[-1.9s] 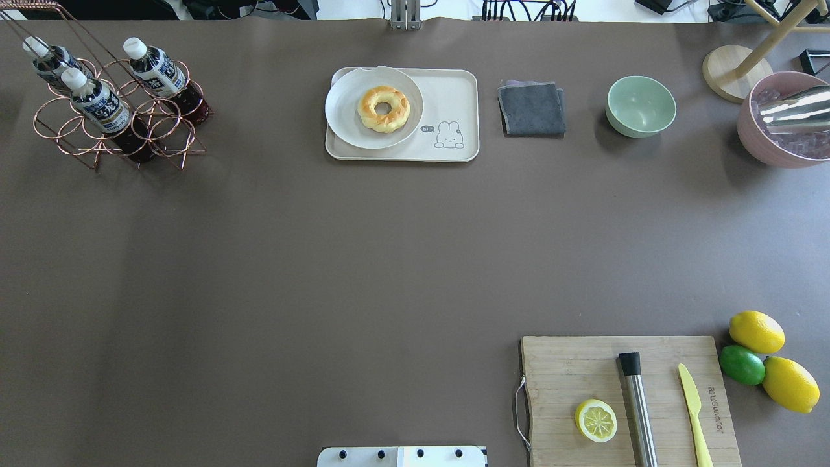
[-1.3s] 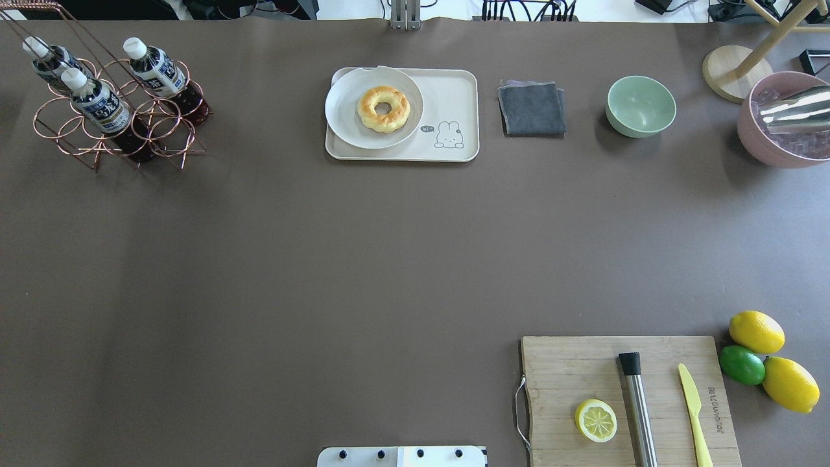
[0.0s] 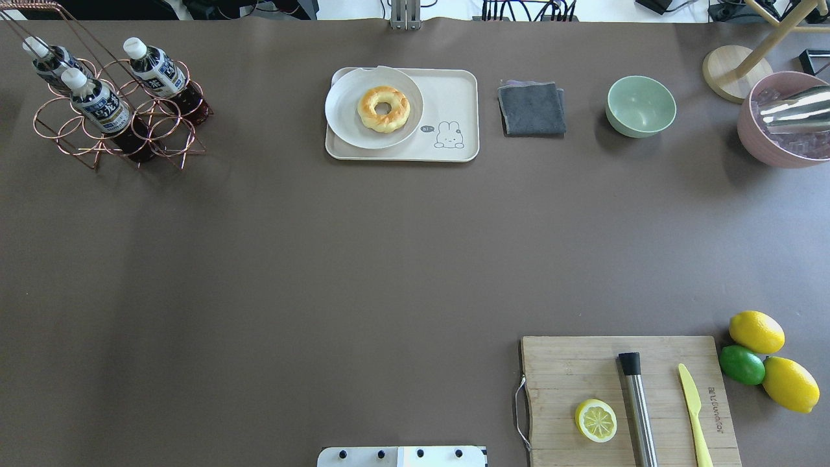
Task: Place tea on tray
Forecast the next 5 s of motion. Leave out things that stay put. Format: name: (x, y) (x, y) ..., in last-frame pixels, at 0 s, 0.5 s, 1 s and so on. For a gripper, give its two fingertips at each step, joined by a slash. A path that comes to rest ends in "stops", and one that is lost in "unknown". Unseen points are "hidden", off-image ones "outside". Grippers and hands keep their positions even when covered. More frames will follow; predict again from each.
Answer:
robot's left gripper: outside outside outside outside outside outside/(35, 91) (36, 105)/(87, 110) (50, 96)/(97, 108) (40, 82)/(83, 92) (44, 72)/(85, 80) (55, 70)/(91, 76)

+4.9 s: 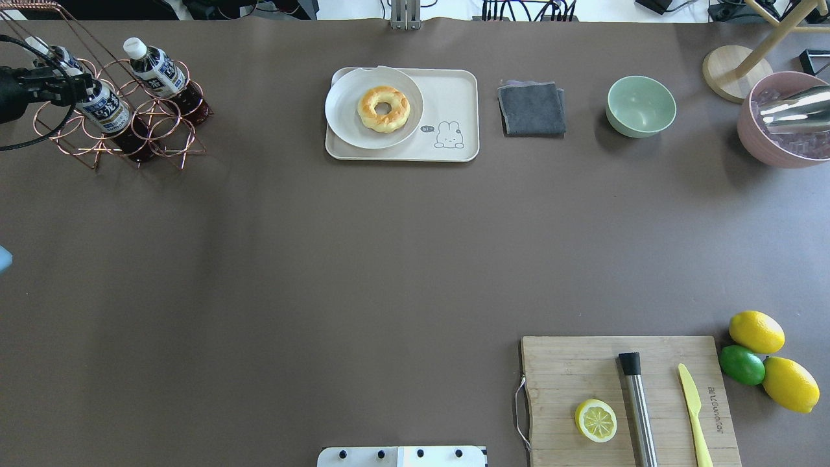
tea bottle with white cap: (113, 119) (113, 119) (113, 119) (112, 118) (103, 107) (68, 84) (50, 67) (127, 95) (251, 146) (374, 197) (403, 228)
robot's left gripper: (53, 70)/(90, 77) (61, 66)/(96, 72) (60, 68)/(94, 75) (70, 68)/(88, 72) (60, 52)/(78, 55) (18, 25)/(37, 28) outside outside/(94, 5) (275, 60)/(296, 69) (371, 148)/(391, 158) (396, 187)/(416, 197)

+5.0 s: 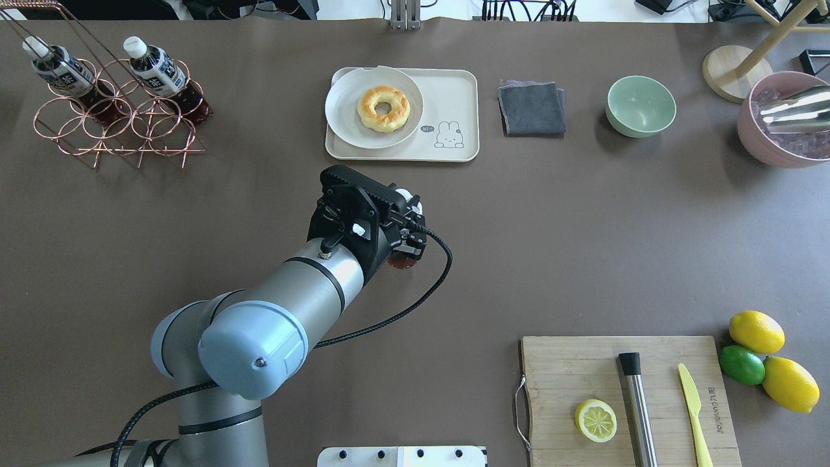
robot's left gripper: (397, 188)/(417, 198) (398, 184)/(417, 194) (392, 185)/(412, 195) (393, 184)/(412, 194) (381, 178)/(421, 198) (359, 164)/(414, 190) (239, 130)/(287, 154) (42, 135)/(85, 150) outside outside outside
robot's right gripper: outside outside outside outside outside outside outside outside (690, 126)/(741, 132) (507, 160)/(563, 161) (420, 194)/(484, 192)

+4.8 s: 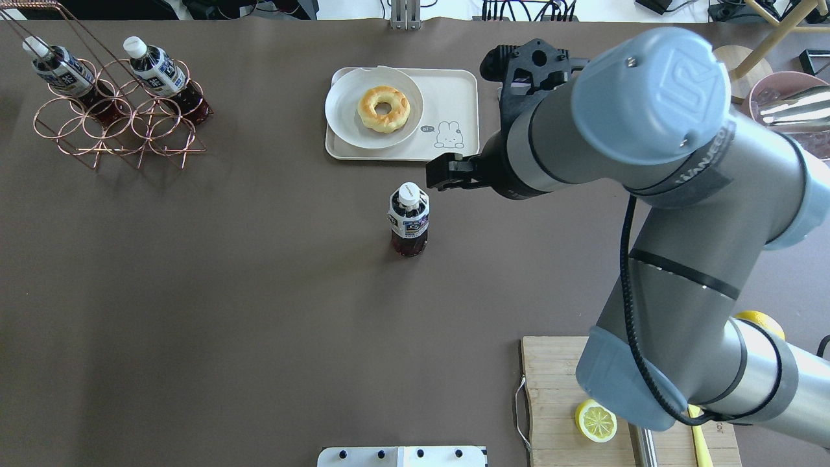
robot's right gripper: (443, 182)/(506, 181) (400, 192)/(463, 193) (378, 192)/(439, 192) (385, 197)/(435, 195) (387, 197)/(435, 196) (389, 199)/(434, 197) (386, 192)/(427, 191) (393, 191)/(431, 189) (394, 193)/(432, 191) (394, 194)/(430, 193) (394, 198)/(425, 196)

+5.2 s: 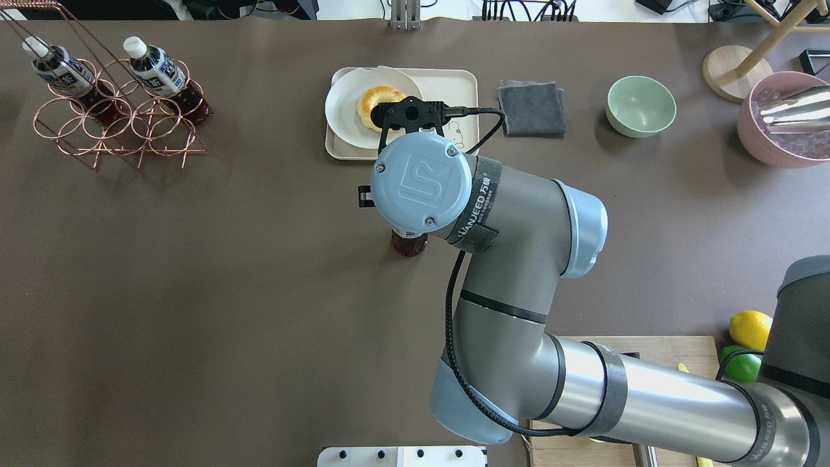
tea bottle with white cap: (409, 221) (418, 193) (456, 124) (467, 82) (455, 84) (451, 92) stops
robot's right gripper: (398, 198)/(420, 197) (402, 172)/(424, 171) (447, 89)/(468, 88) (460, 49)/(479, 49) (451, 48)/(469, 48) (445, 57)/(463, 57) (440, 61)/(466, 61) (435, 51)/(487, 51) (536, 18)/(591, 21) (745, 64)/(807, 57) outside

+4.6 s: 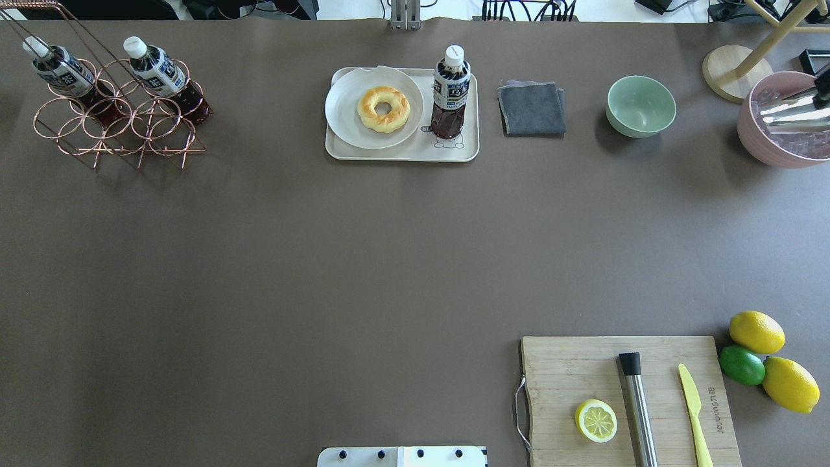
robot's right gripper: (806, 98)/outside outside outside outside outside outside outside stops

